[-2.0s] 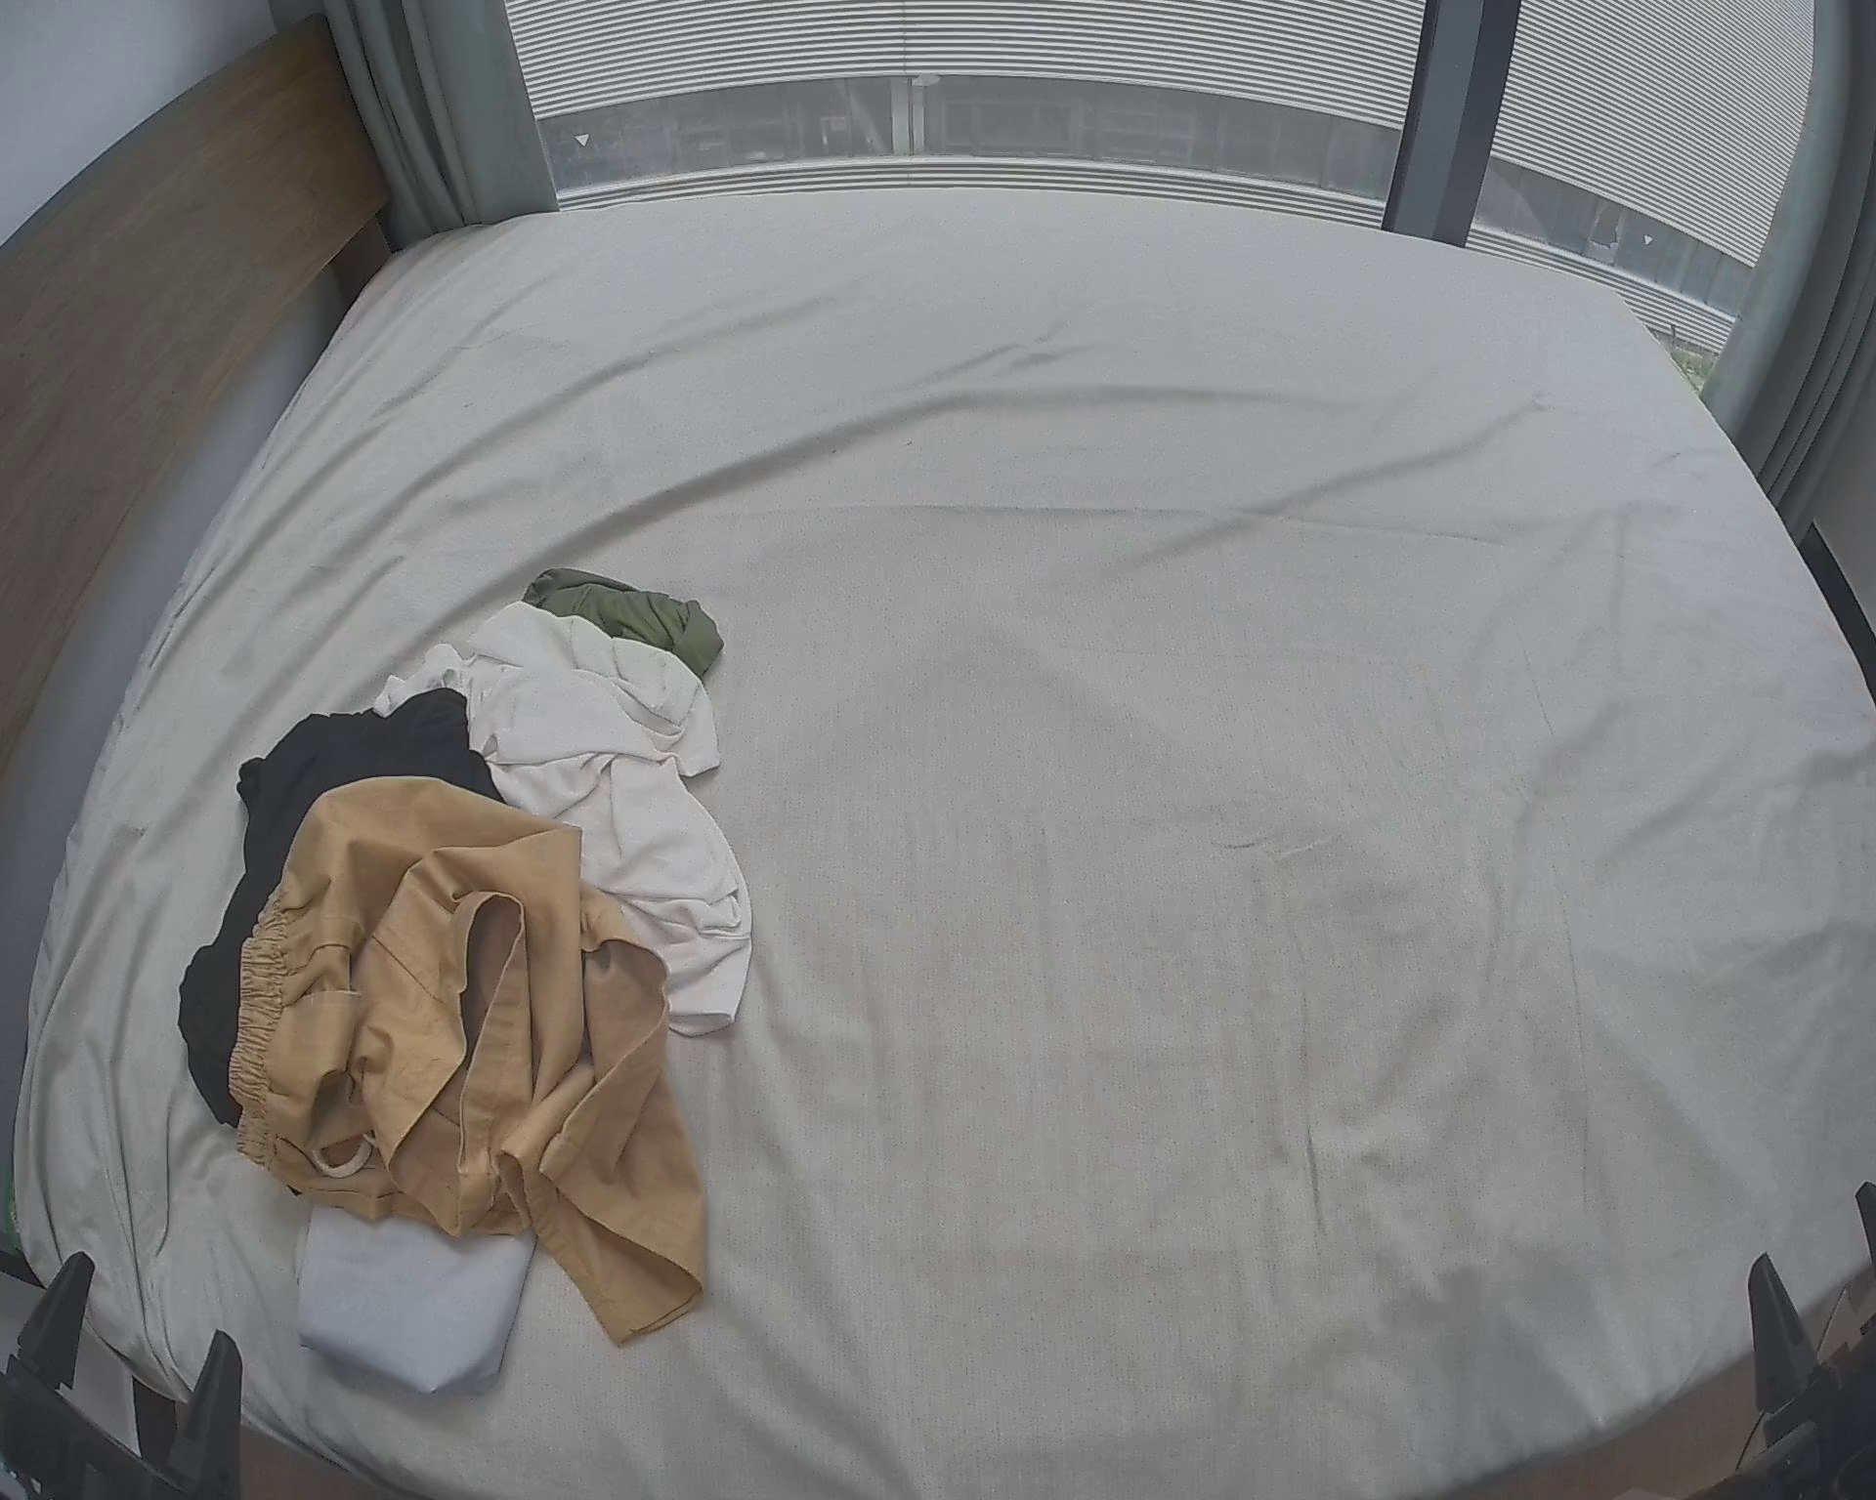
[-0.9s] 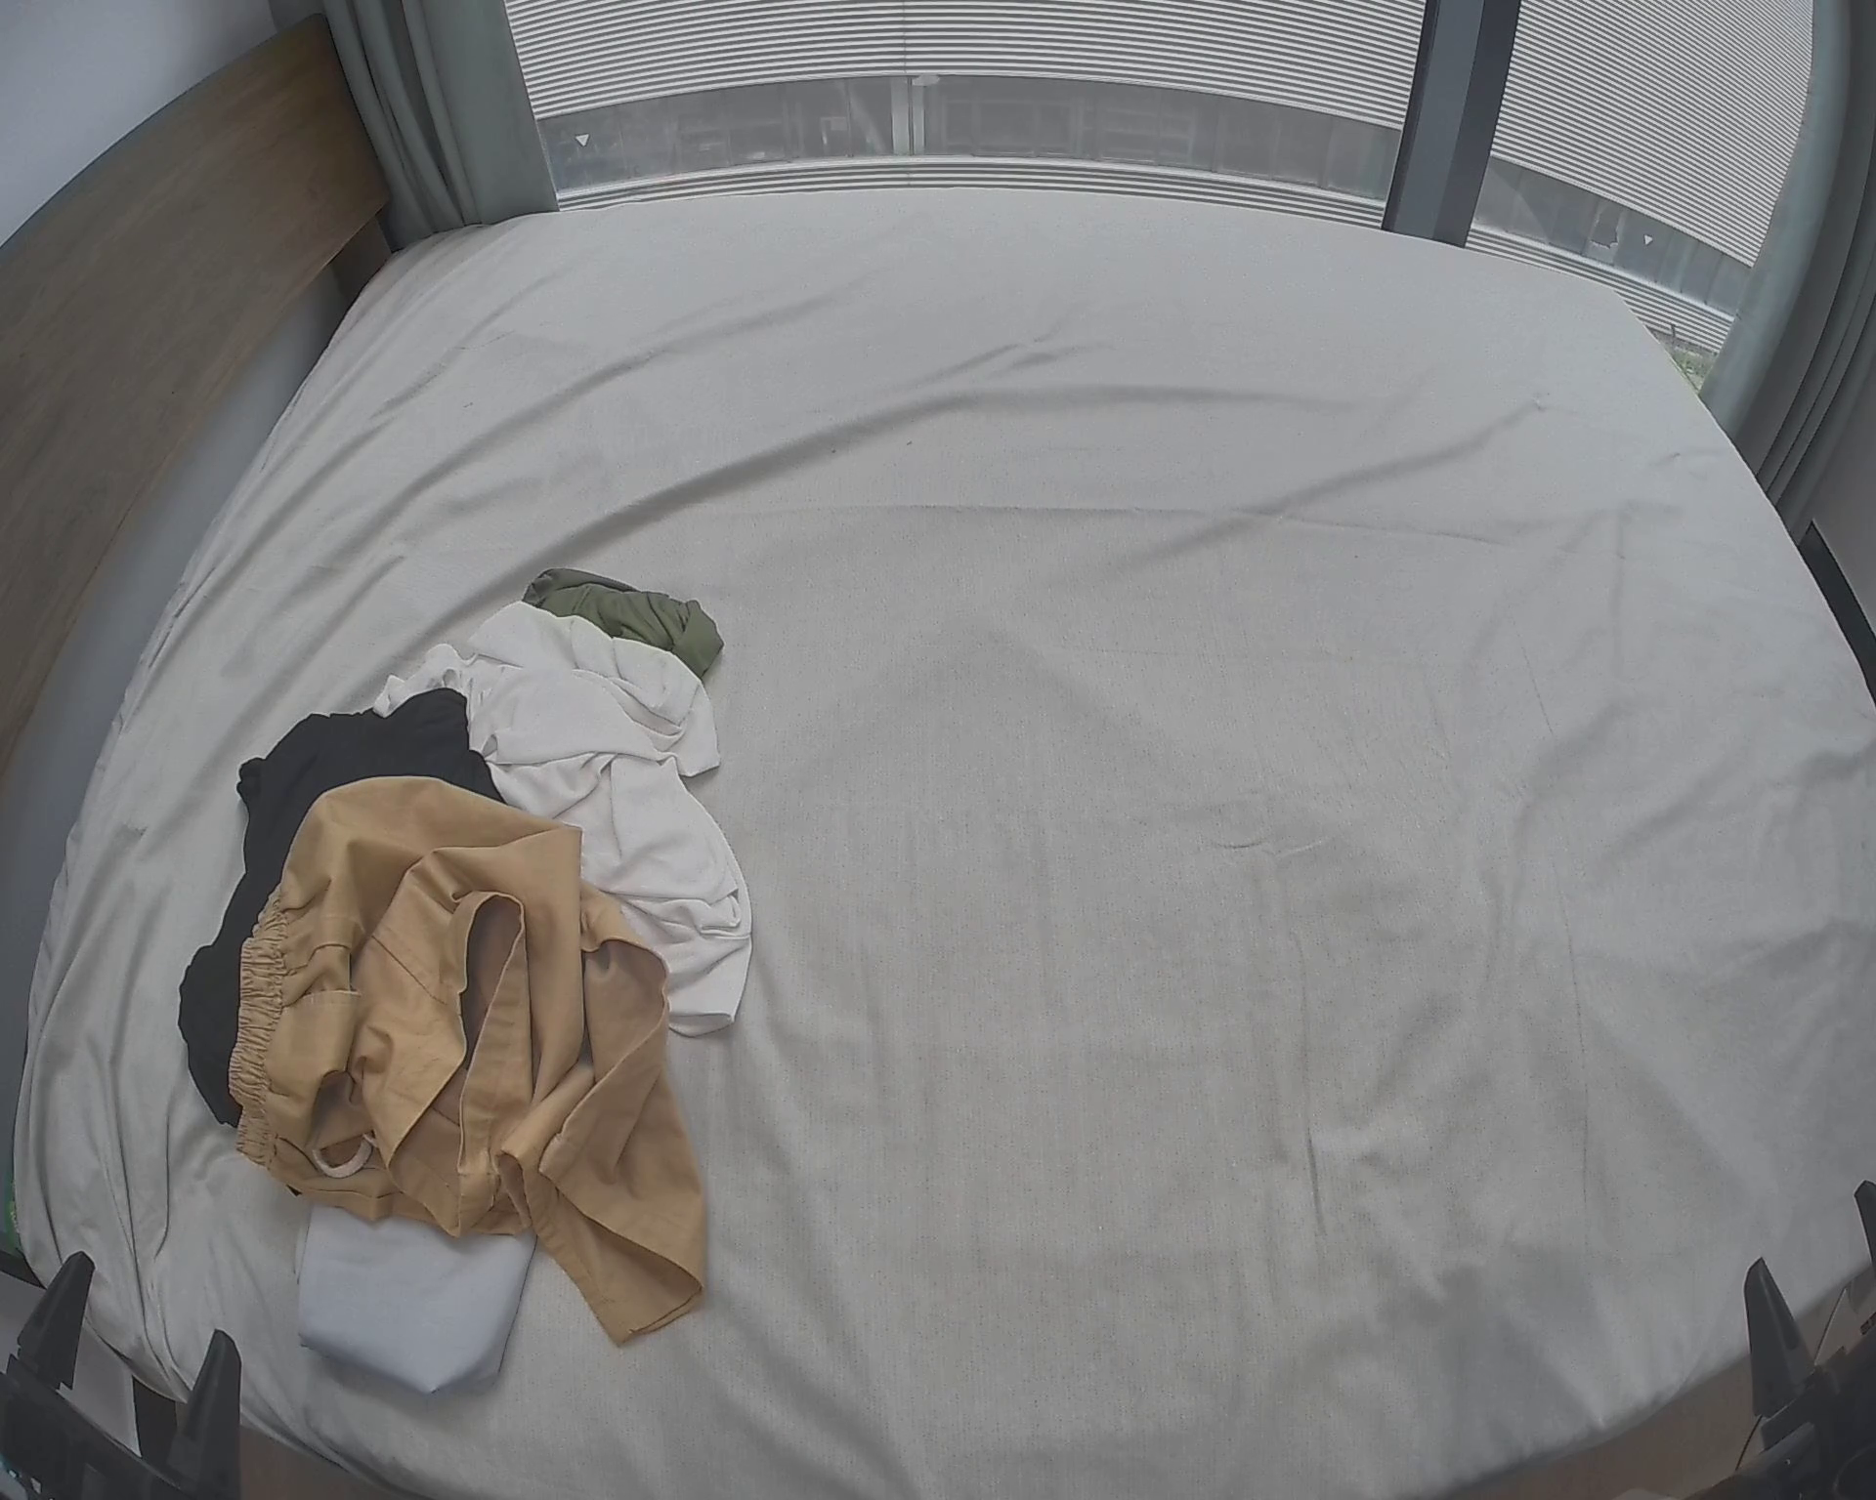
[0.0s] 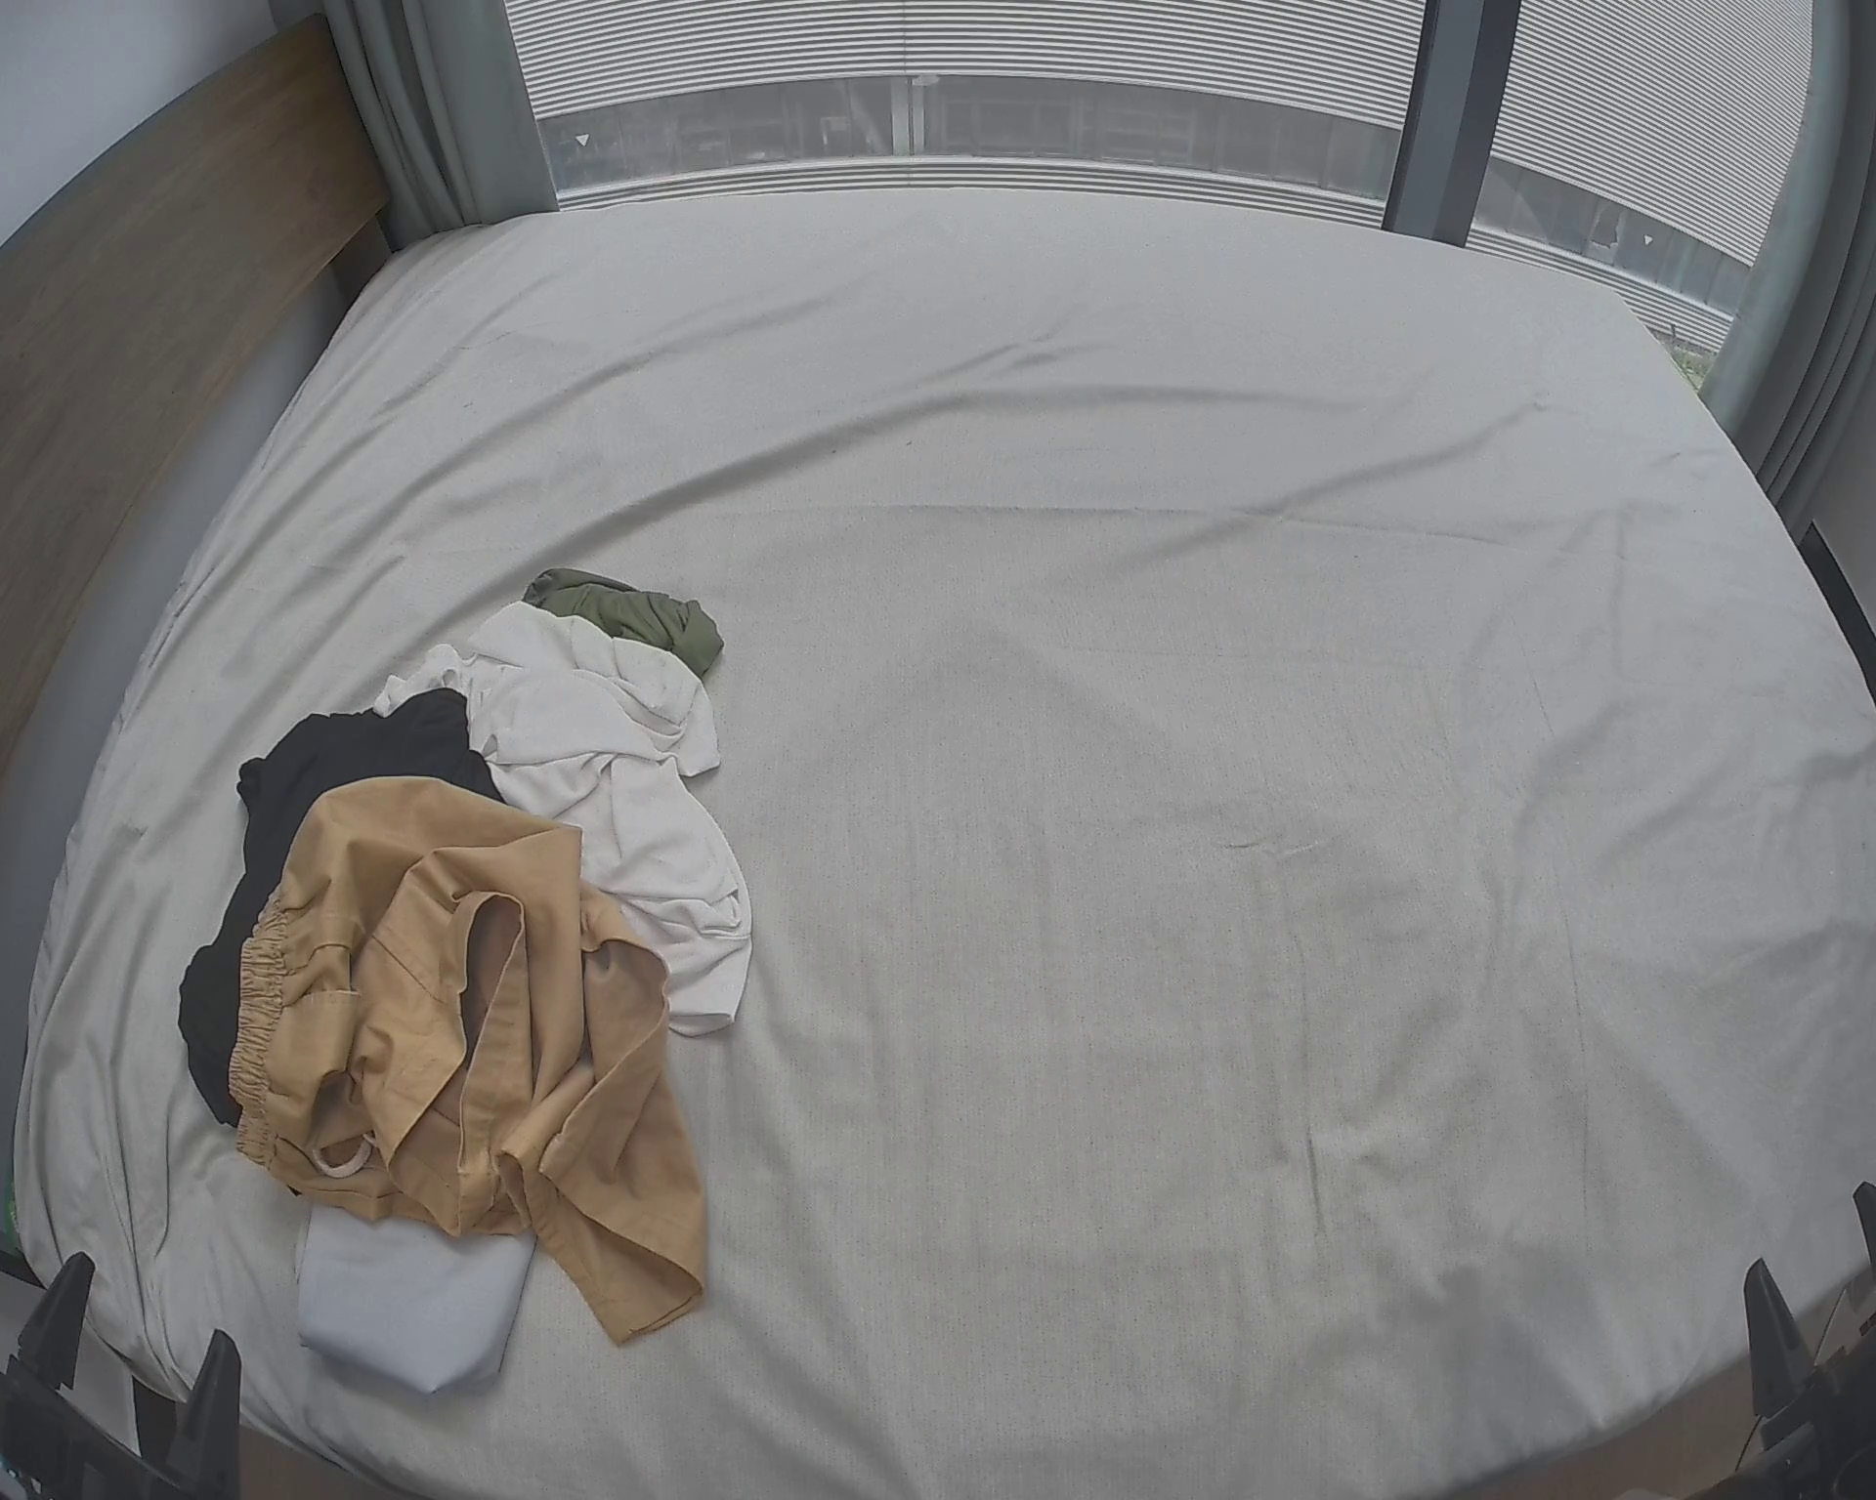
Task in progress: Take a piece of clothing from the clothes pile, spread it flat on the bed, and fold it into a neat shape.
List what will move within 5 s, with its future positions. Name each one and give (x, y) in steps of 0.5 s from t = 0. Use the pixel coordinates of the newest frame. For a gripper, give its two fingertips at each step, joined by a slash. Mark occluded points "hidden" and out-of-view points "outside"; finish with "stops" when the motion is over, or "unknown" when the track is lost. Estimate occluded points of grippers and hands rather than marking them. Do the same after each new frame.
robot's left gripper: (87, 1256)/(219, 1333) (87, 1255)/(219, 1333) (87, 1255)/(219, 1333) (90, 1256)/(222, 1336) (11, 1187)/(127, 1270) outside outside/(31, 884) (37, 957)/(105, 958) (55, 965)/(130, 966) (65, 972)/(144, 974) (68, 972)/(147, 975)
robot's right gripper: (1767, 1253)/(1866, 1182) outside (1773, 1069)/(1815, 975) (1634, 1018)/(1673, 948) (1507, 1022)/(1562, 956) (1324, 1007)/(1405, 937) (1041, 974)/(1158, 915) (842, 1059)/(968, 998) (733, 1132)/(856, 1073) (653, 1167)/(775, 1111) (628, 1213)/(746, 1157)

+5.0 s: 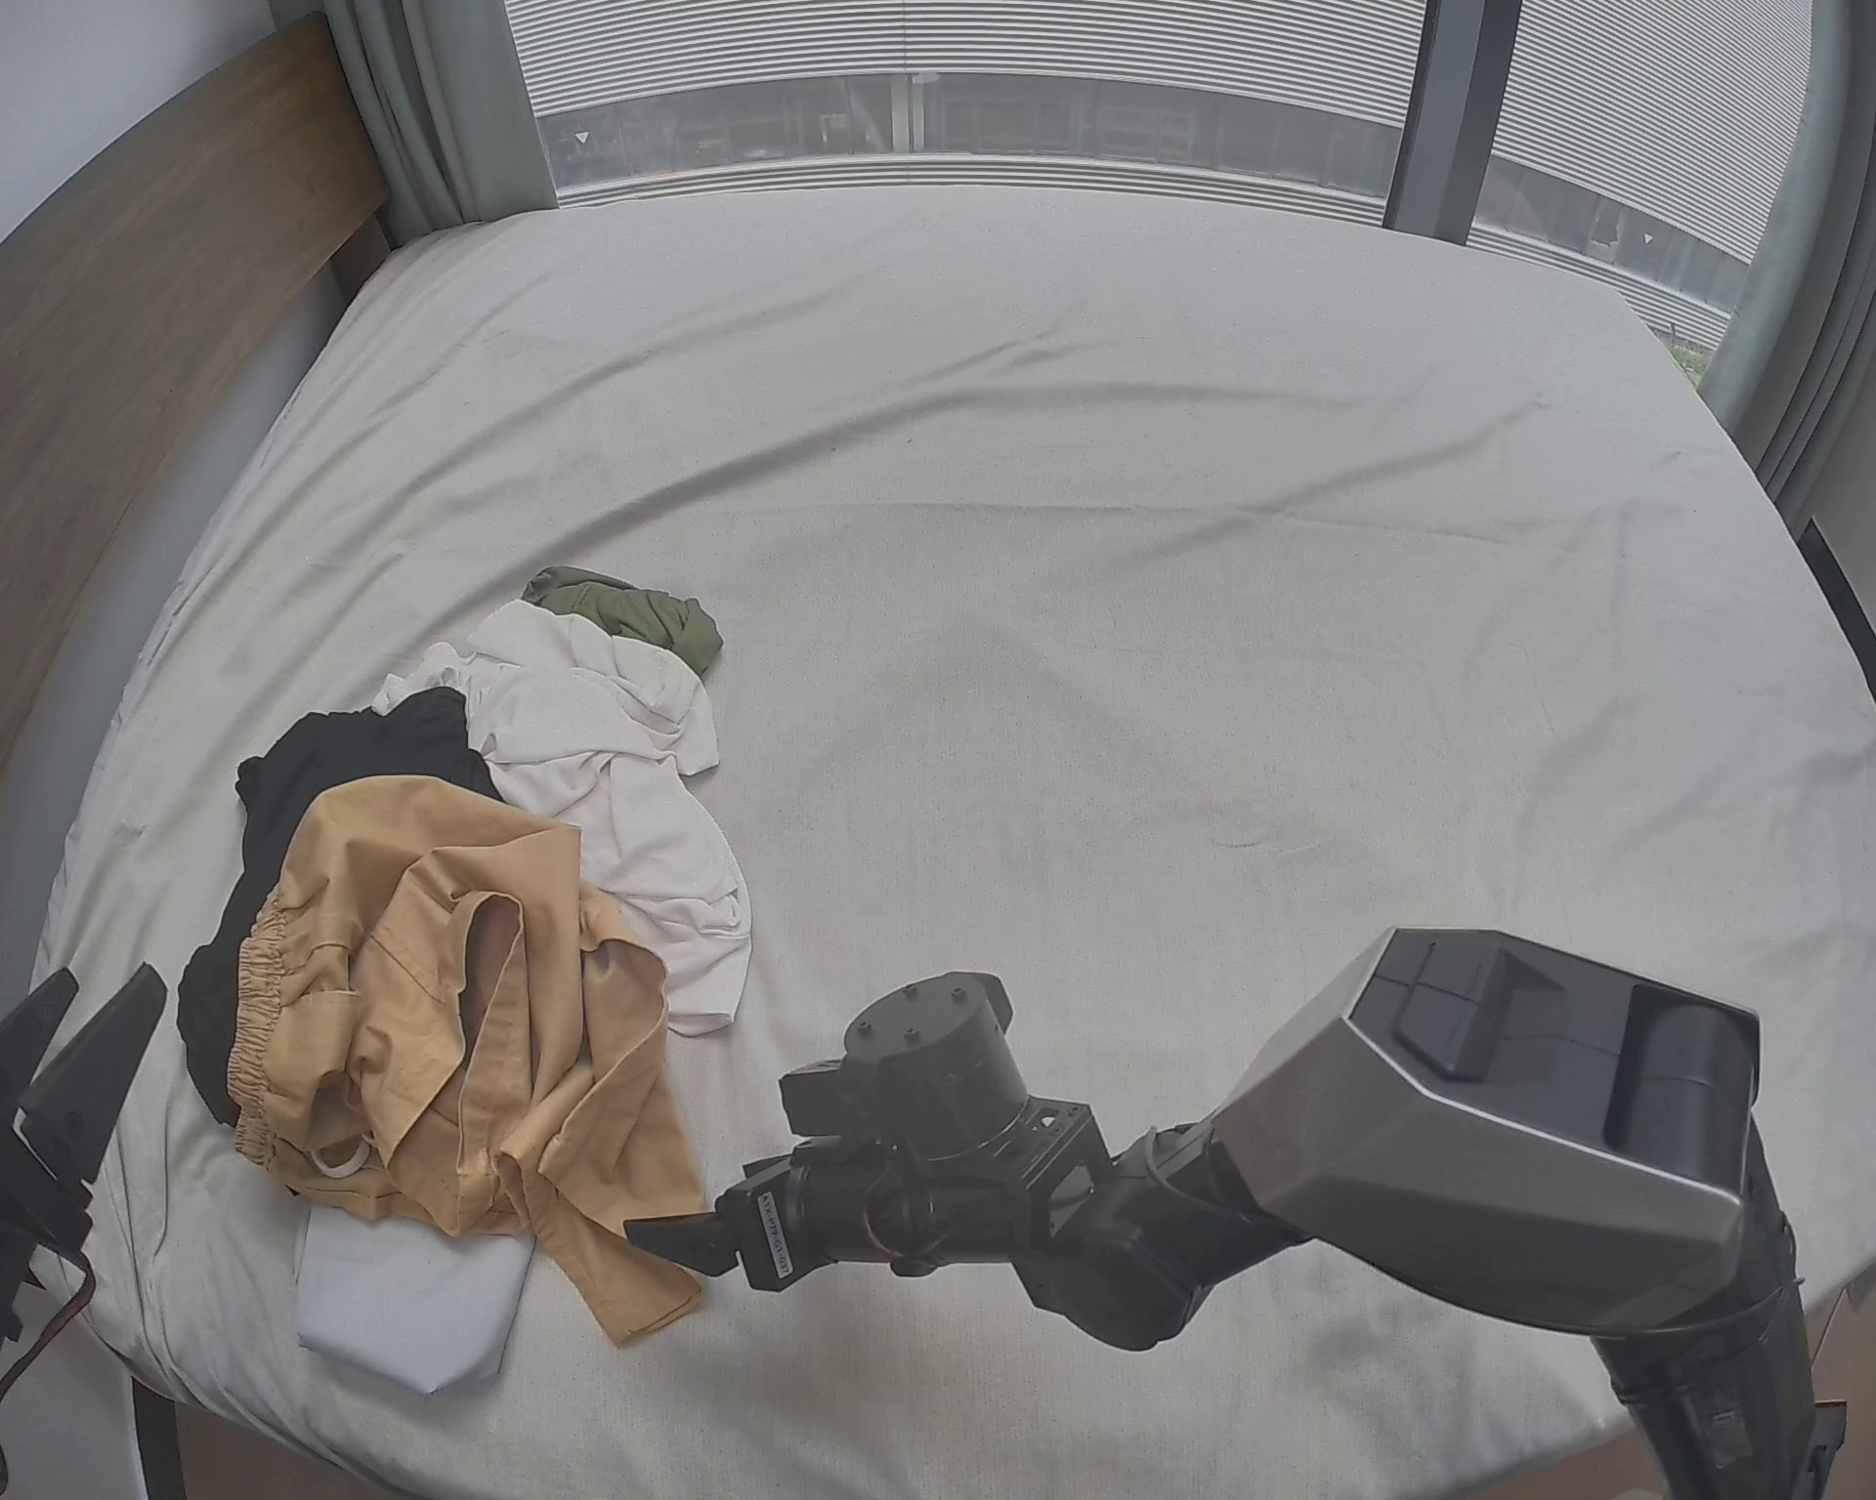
tan drawstring shorts: (466, 1034) (466, 1034) (466, 1034) (472, 1035) (490, 1040) (536, 1054) (616, 1074) (705, 1093) (794, 1112) (866, 1125) (919, 1131)
robot's left gripper: (68, 972)/(147, 975) (63, 969)/(140, 971) (59, 964)/(135, 965) (58, 962)/(134, 964) (59, 961)/(134, 964) (66, 962)/(142, 969) (77, 974)/(155, 986) (83, 982)/(162, 996) (88, 985)/(168, 1002) (98, 990)/(179, 1008) (106, 994)/(189, 1015)
robot's right gripper: (627, 1214)/(746, 1159) (585, 1251)/(706, 1201) (614, 1265)/(683, 1236) (682, 1232)/(689, 1229) (783, 1199)/(790, 1197) (902, 1146)/(909, 1144) (1011, 1123)/(1017, 1121) (1137, 1133)/(1143, 1131) (1261, 1166)/(1267, 1165) (1335, 1170)/(1340, 1168) (1376, 1168)/(1381, 1167)

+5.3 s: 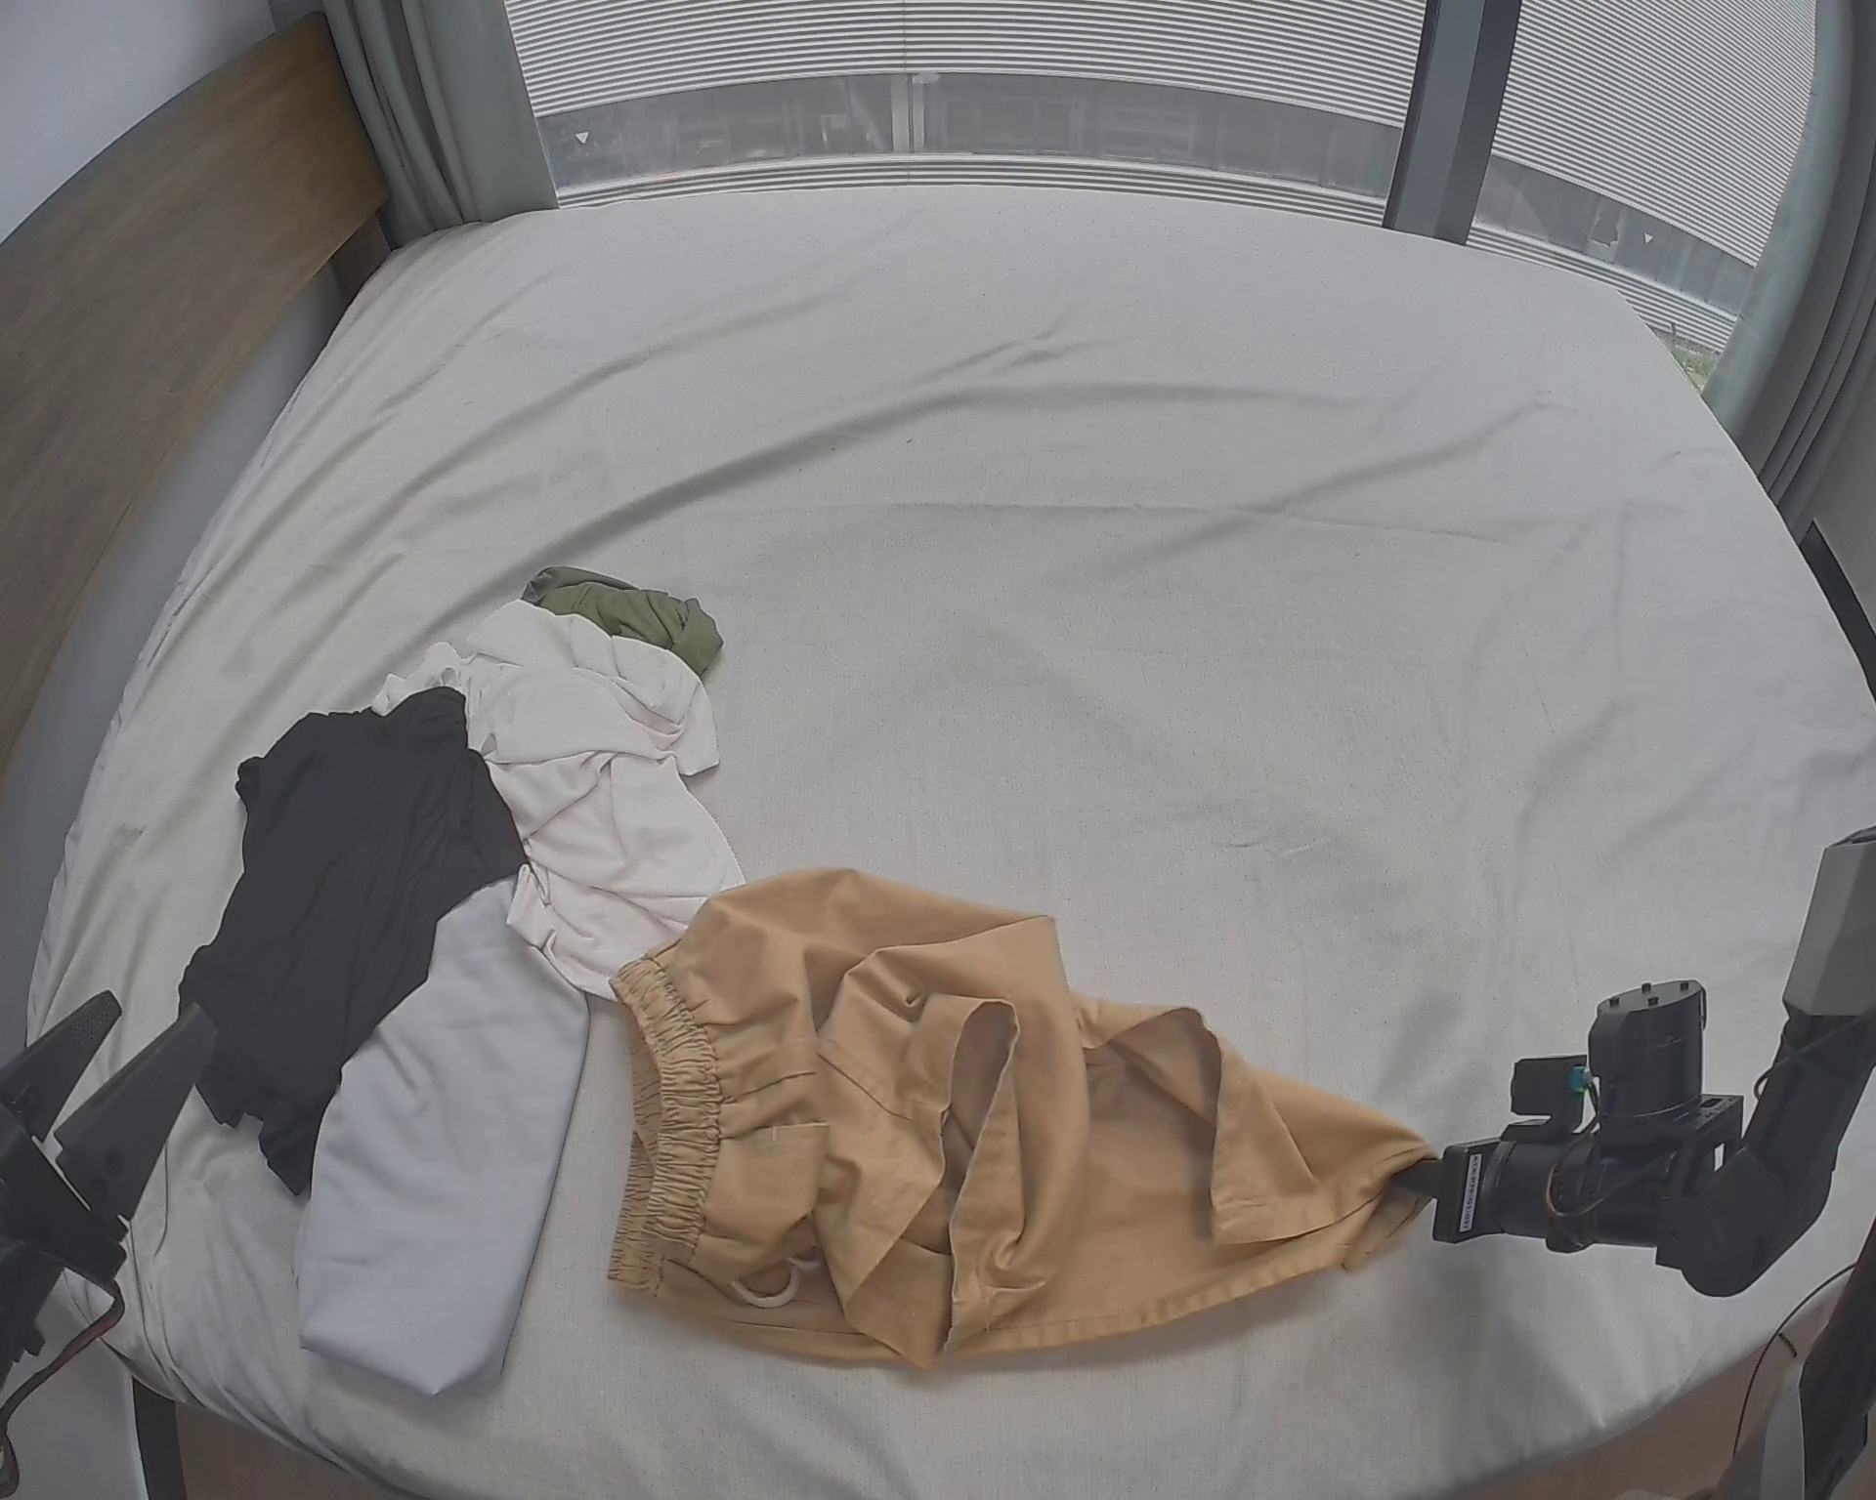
tan drawstring shorts: (947, 1134) (985, 1140) stops
robot's left gripper: (111, 996)/(195, 1017) (119, 998)/(202, 1023) (126, 962)/(205, 989) (266, 814)/(343, 843) (370, 857)/(469, 878) (403, 914)/(507, 937) (441, 951)/(548, 972) (461, 978)/(570, 996) (459, 960)/(568, 979) stops
robot's right gripper: (1405, 1162)/(1411, 1161) (1434, 1159)/(1439, 1159) (1379, 1060)/(1475, 1042) (1312, 970)/(1392, 934) (1243, 962)/(1303, 907) (1052, 1078)/(1131, 1011) (944, 1093)/(1038, 1029) (921, 1130)/(1022, 1068) (916, 1151)/(1018, 1093) (897, 1135)/(1002, 1084) (944, 1092)/(950, 1090)

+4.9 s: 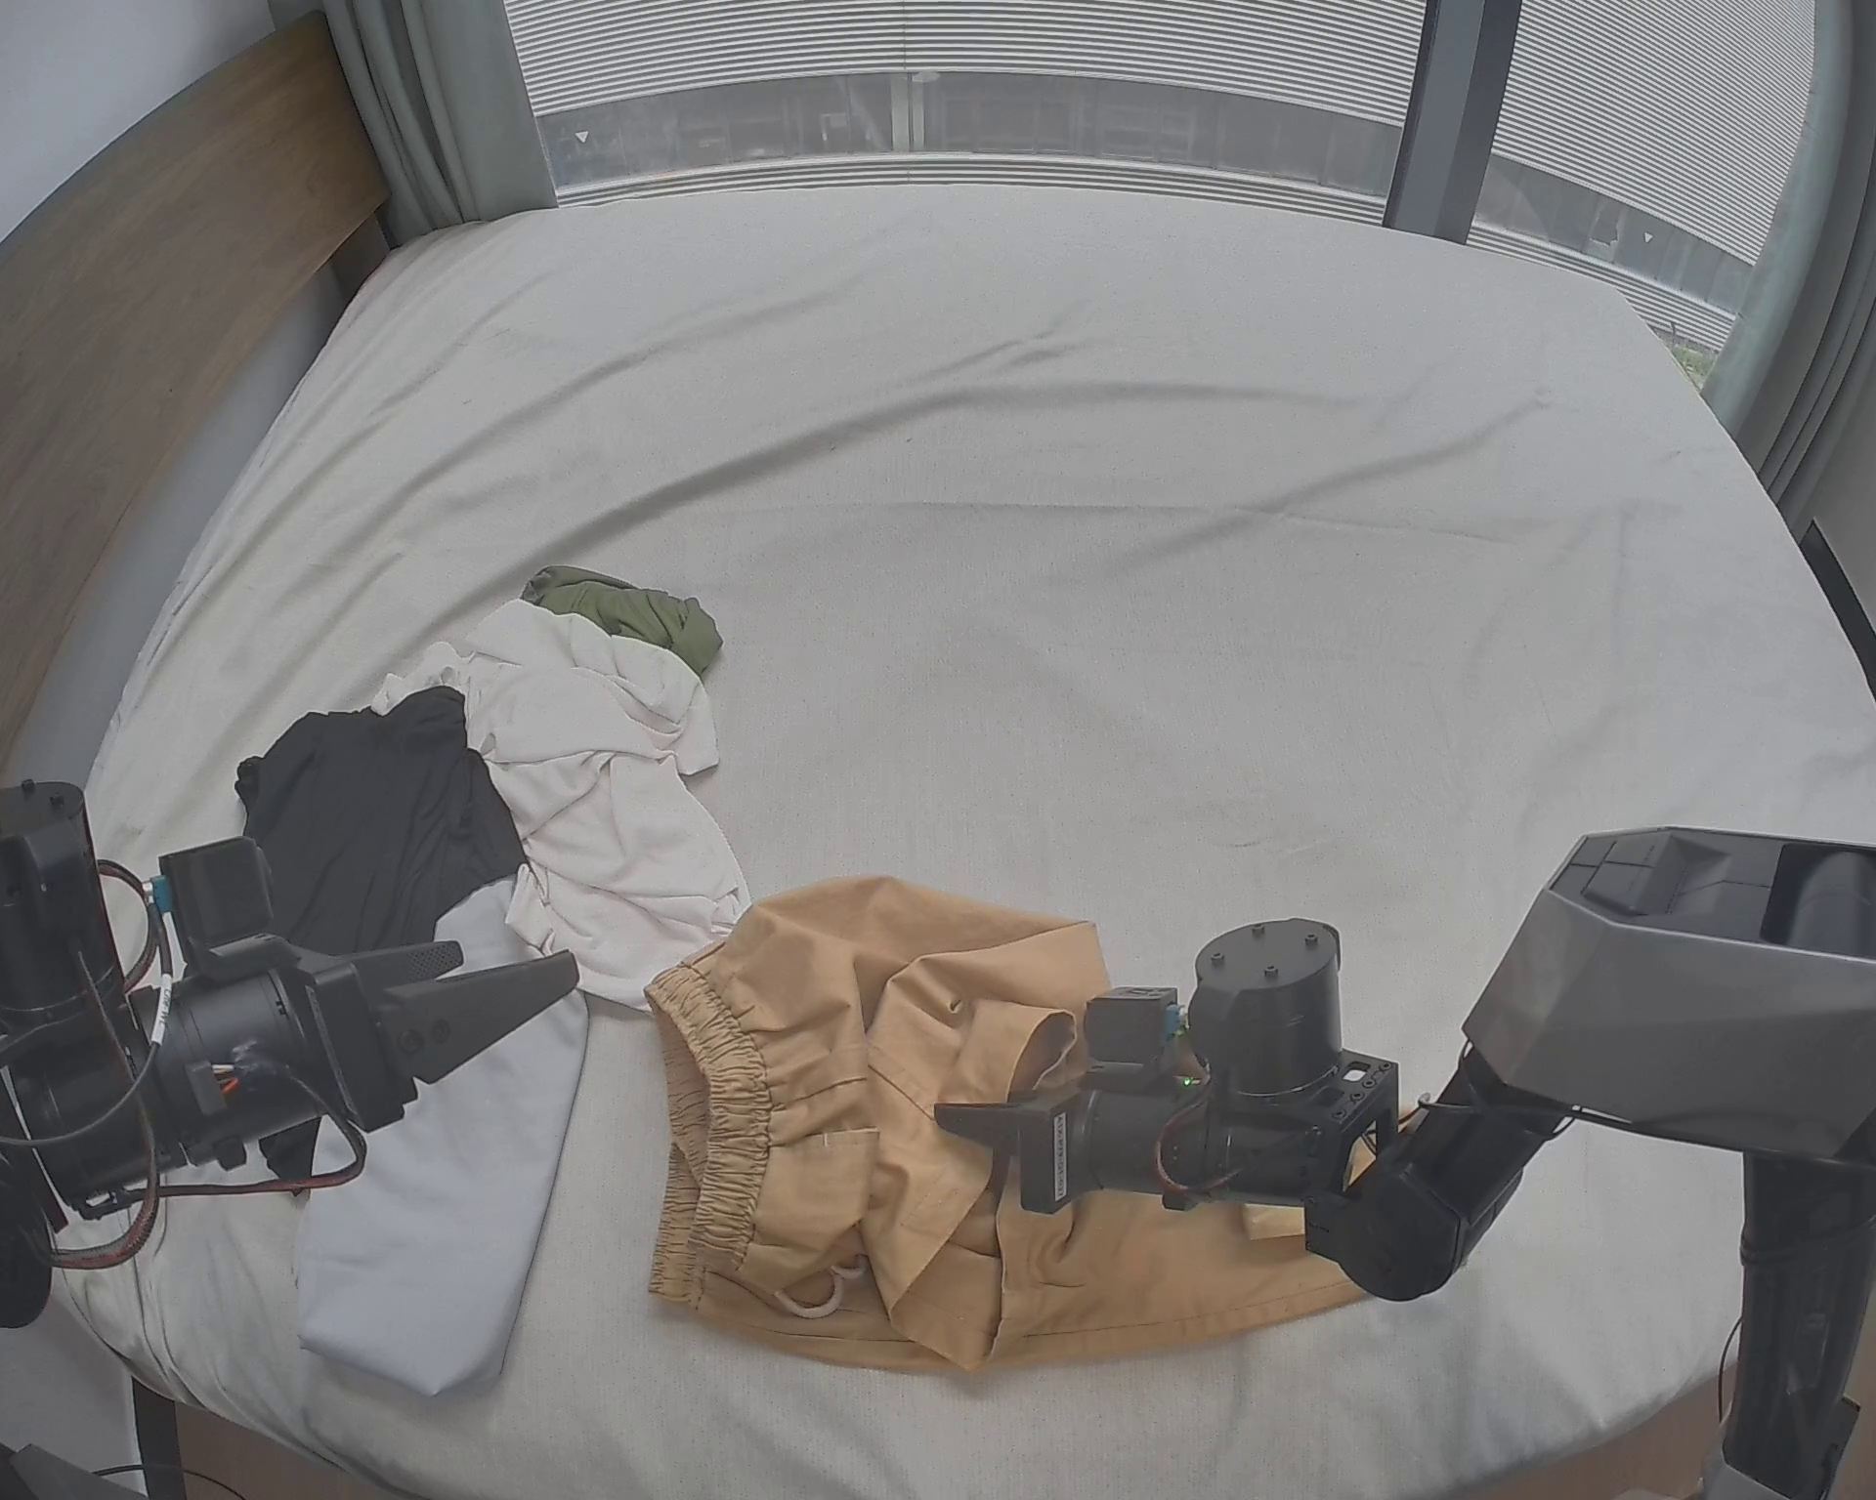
tan drawstring shorts: (994, 1140) (994, 1140) (994, 1140) (994, 1140) (994, 1140) (994, 1140) (996, 1140) (1007, 1133) (1032, 1117) (1060, 1099) (1079, 1086)
robot's left gripper: (457, 947)/(565, 965) (460, 952)/(569, 969) (466, 948)/(575, 965) (470, 950)/(580, 967) (467, 932)/(575, 949) (467, 932)/(575, 949) (474, 928)/(582, 945) (540, 951)/(651, 976) (589, 1003)/(702, 1032) (617, 1054)/(731, 1085) (661, 1103)/(776, 1137)
robot's right gripper: (940, 1099)/(948, 1096) (966, 1080)/(971, 1077) (999, 1068)/(1004, 1066) (985, 1086)/(994, 1081) (887, 1114)/(988, 1065) (933, 1095)/(938, 1093) (992, 1059)/(997, 1056) (1161, 966)/(1165, 965) (1287, 861)/(1289, 861) (1361, 797)/(1363, 797) (1370, 787)/(1372, 786)

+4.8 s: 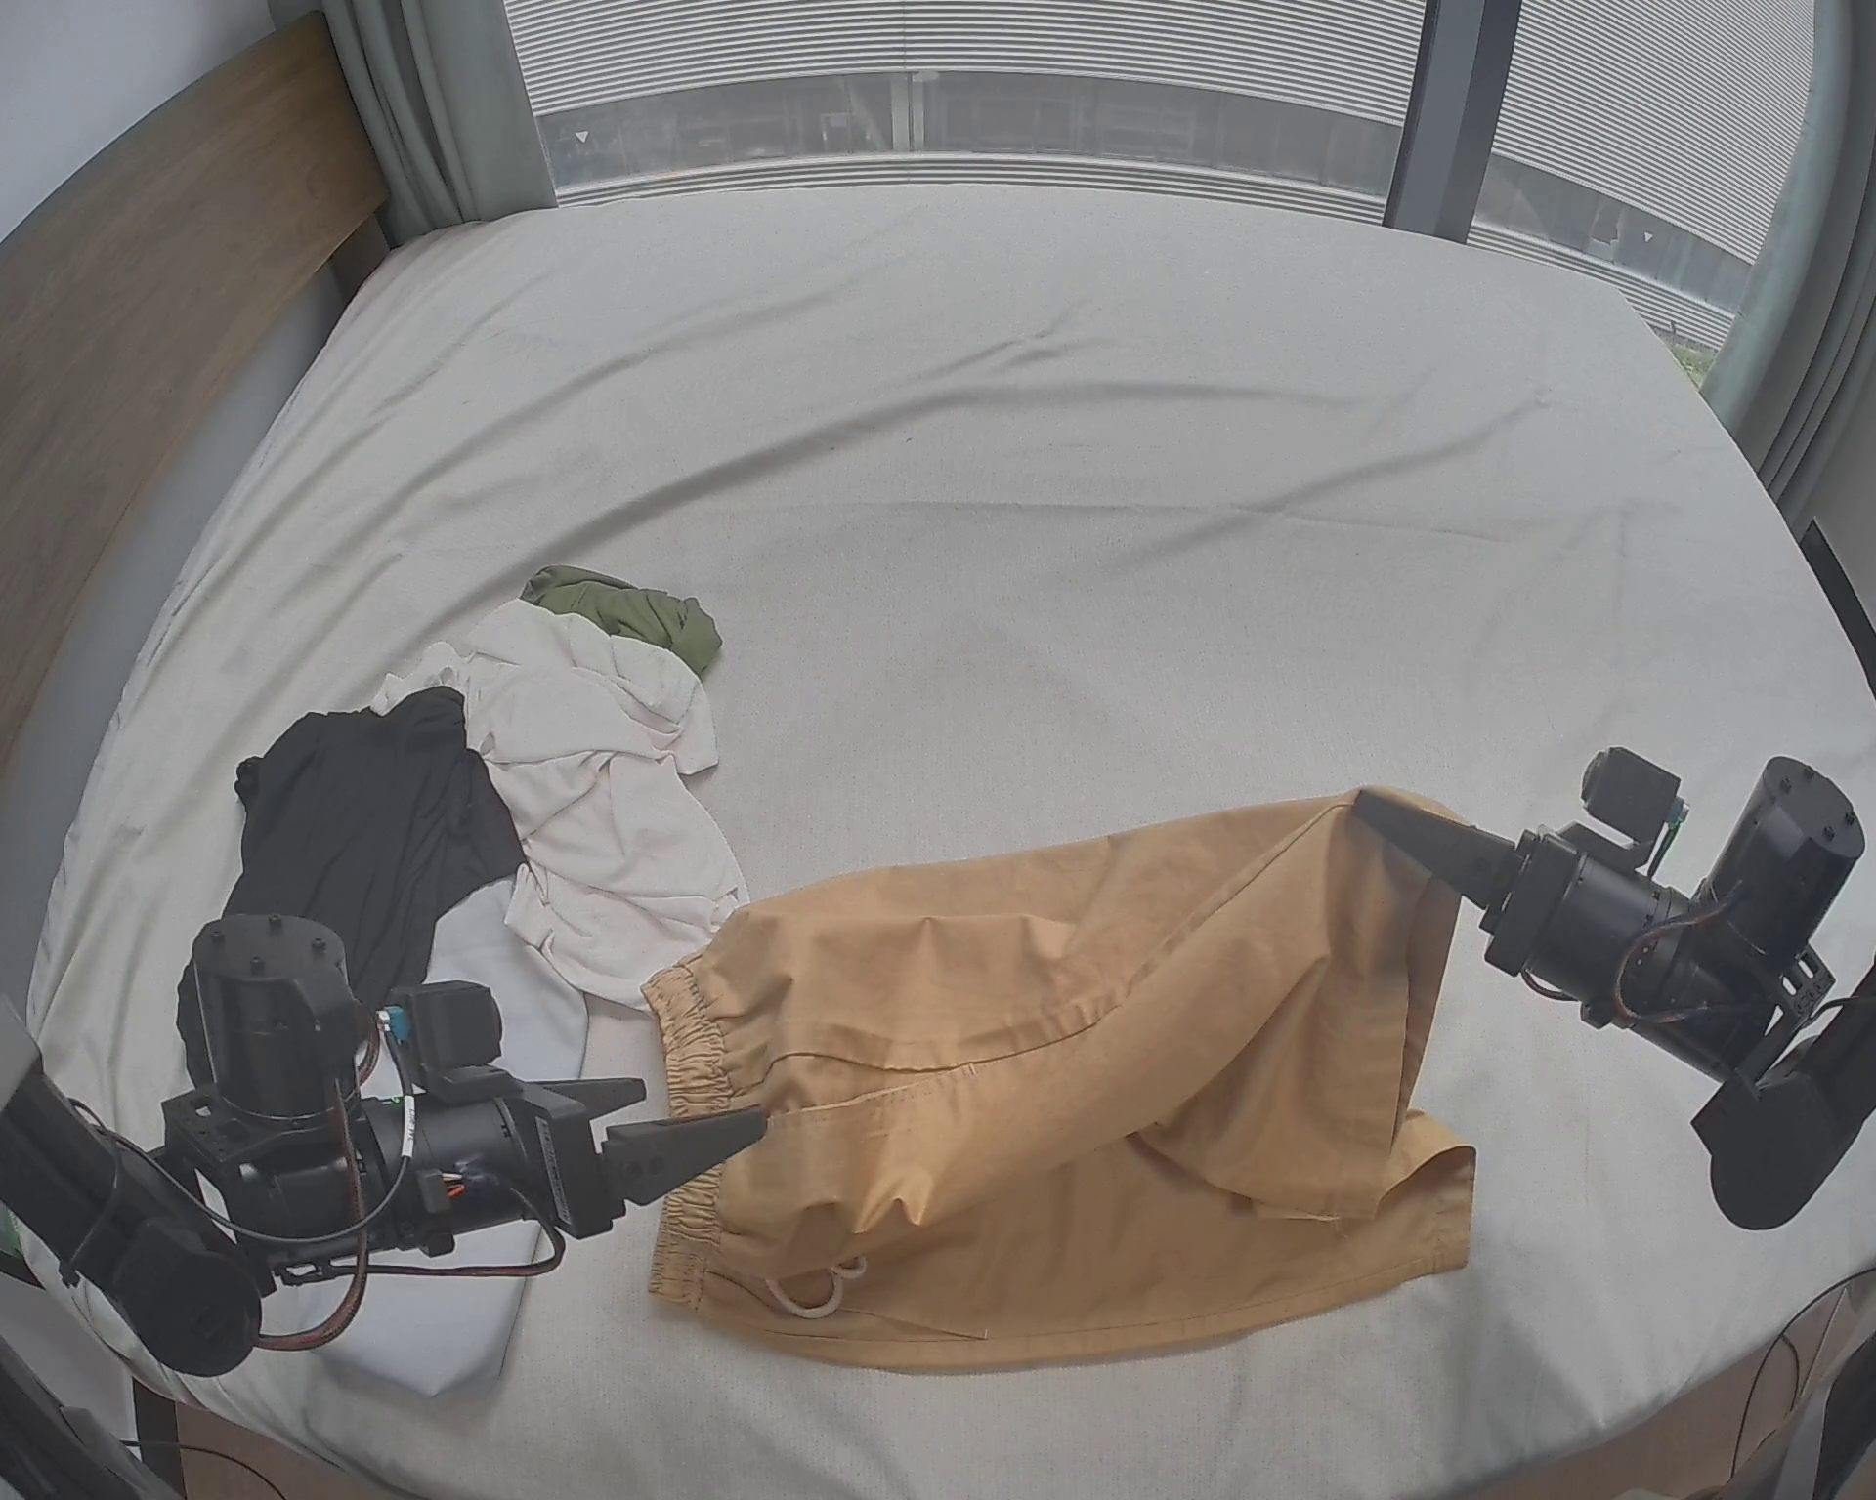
tan drawstring shorts: (1079, 1087) (1080, 1086) (1081, 1084) (1084, 1085) (1087, 1087) (1086, 1087) (1085, 1087) (1085, 1087) (1086, 1082) (1078, 1055) (1079, 1018)
robot's left gripper: (644, 1088)/(759, 1120) (694, 1083)/(808, 1122) (732, 1098)/(845, 1128) (750, 1083)/(860, 1102) (782, 1081)/(835, 1088) (805, 1069)/(811, 1070) (763, 1058)/(860, 1070) (793, 1081)/(844, 1089) (815, 1060)/(821, 1061) (759, 876)/(765, 876) (714, 808)/(719, 808)
robot's right gripper: (1367, 791)/(1369, 790) (1374, 782)/(1376, 782) (1375, 782)/(1377, 782) (1373, 786)/(1375, 786) (1372, 785)/(1374, 785) (1372, 785)/(1374, 785) (1370, 789)/(1372, 789) (1369, 790)/(1371, 790) (1376, 781)/(1378, 781) (1424, 735)/(1426, 735) (1480, 685)/(1482, 686)

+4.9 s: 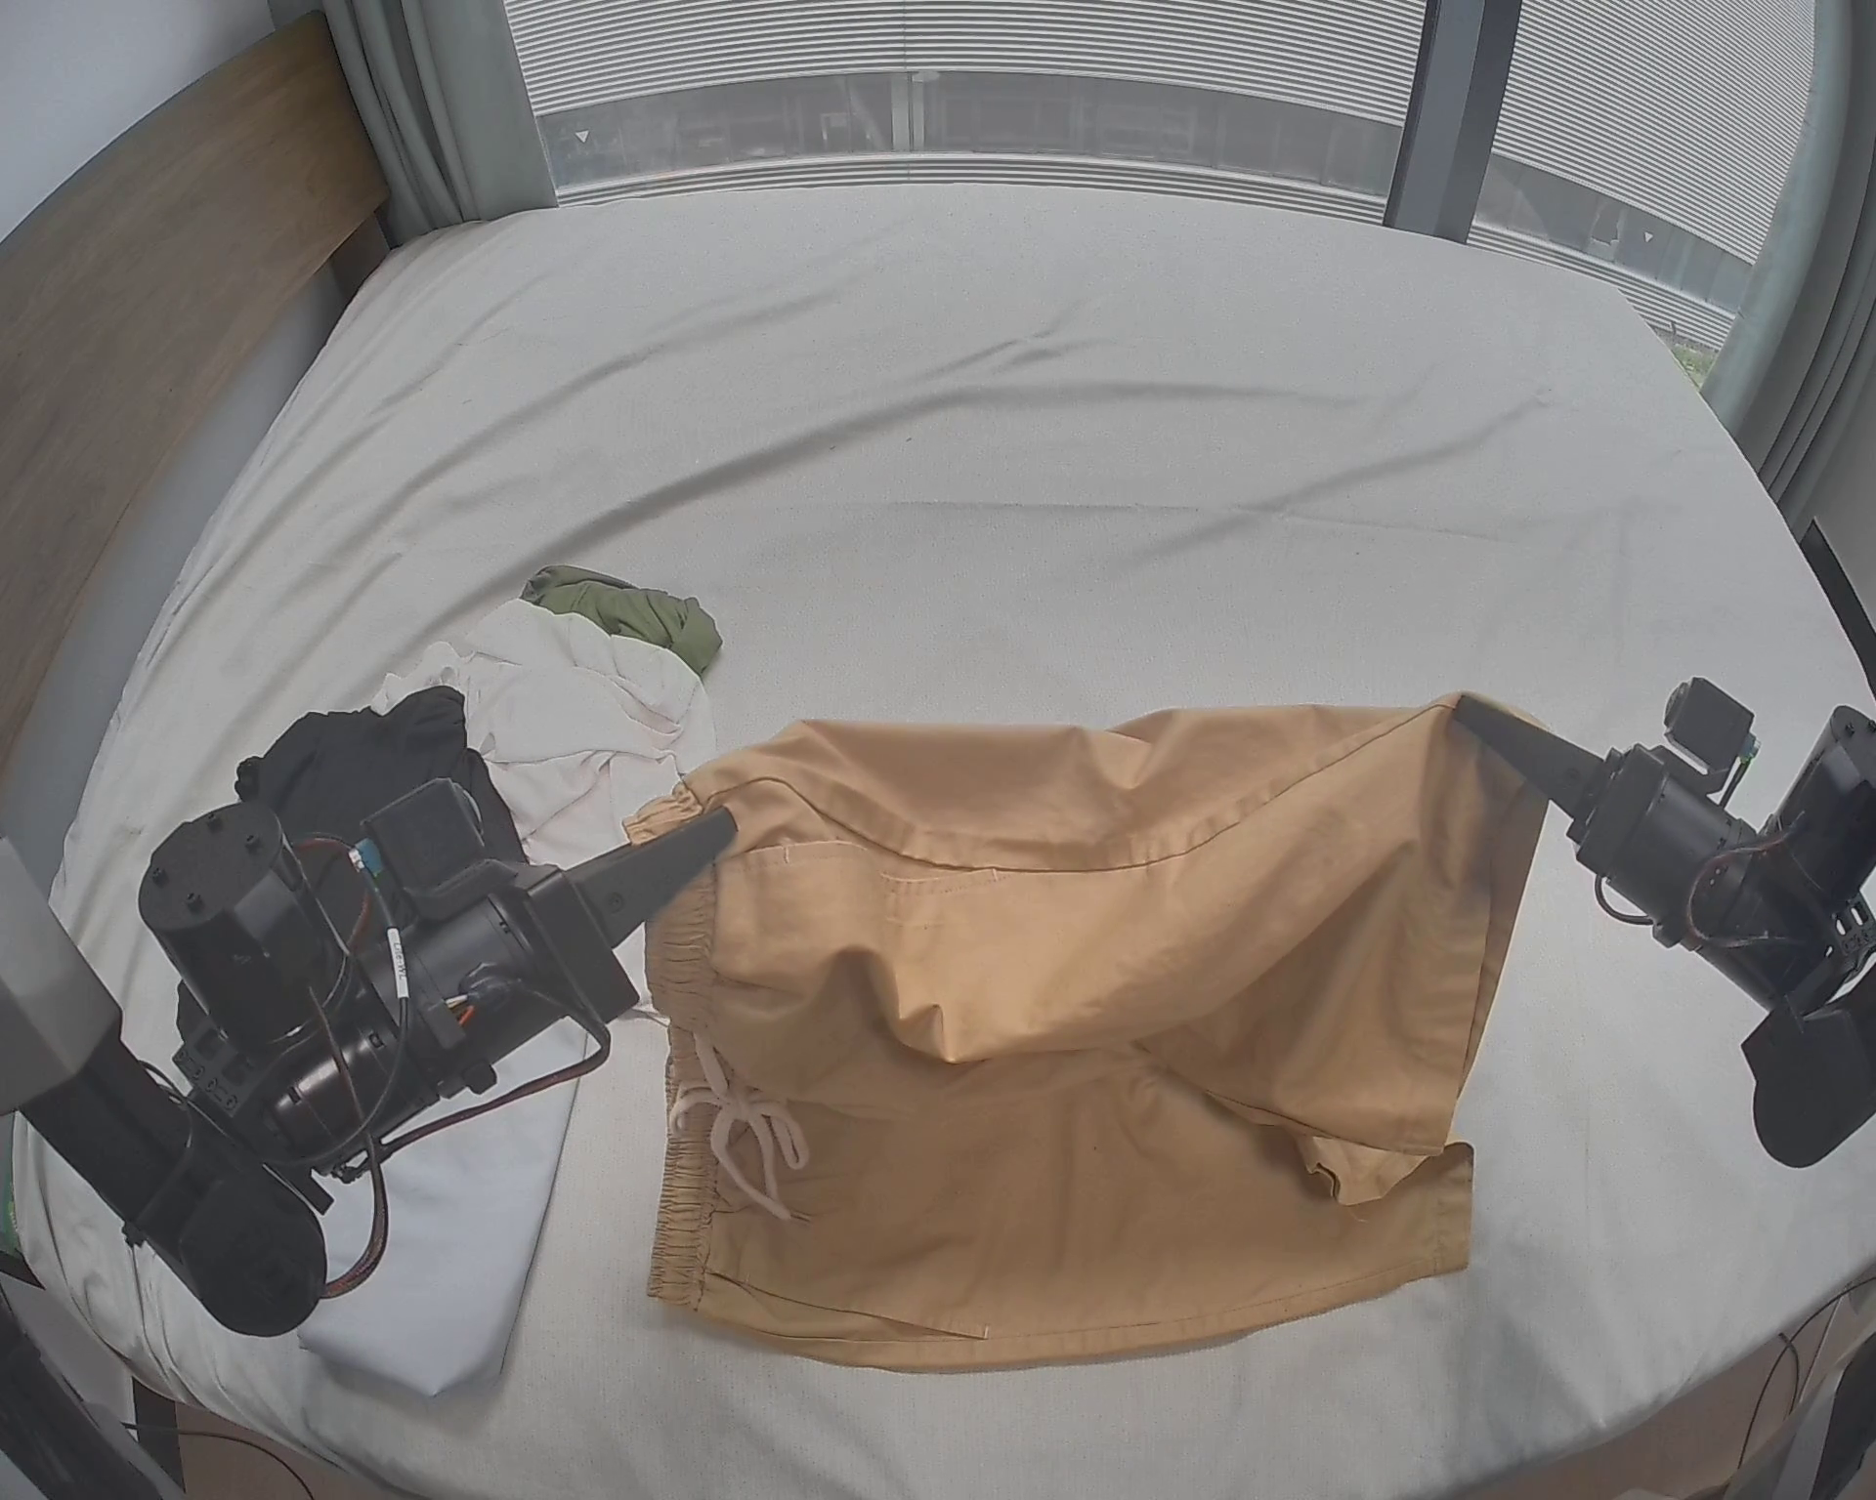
tan drawstring shorts: (1076, 1022) (1090, 1000) (1082, 973) (1084, 946) (1079, 914) (1074, 882) (1076, 902) (1073, 937) (1075, 918) stops
robot's left gripper: (717, 814)/(722, 814) (705, 809)/(711, 808) (686, 771)/(691, 771) (653, 734)/(658, 733) (636, 716)/(641, 715) (595, 641)/(599, 639) (616, 702)/(620, 700) (638, 741)/(643, 740) (658, 677)/(663, 676) (672, 676)/(678, 674) (695, 640)/(700, 638)
robot's right gripper: (1472, 693)/(1473, 693) (1522, 652)/(1523, 653) (1567, 627)/(1568, 628) (1591, 619)/(1591, 620) (1602, 604)/(1602, 606) (1627, 556)/(1626, 558) (1617, 579)/(1616, 582) (1574, 645)/(1574, 646) (1569, 605)/(1569, 607) (1531, 616)/(1531, 617) (1498, 584)/(1499, 586)

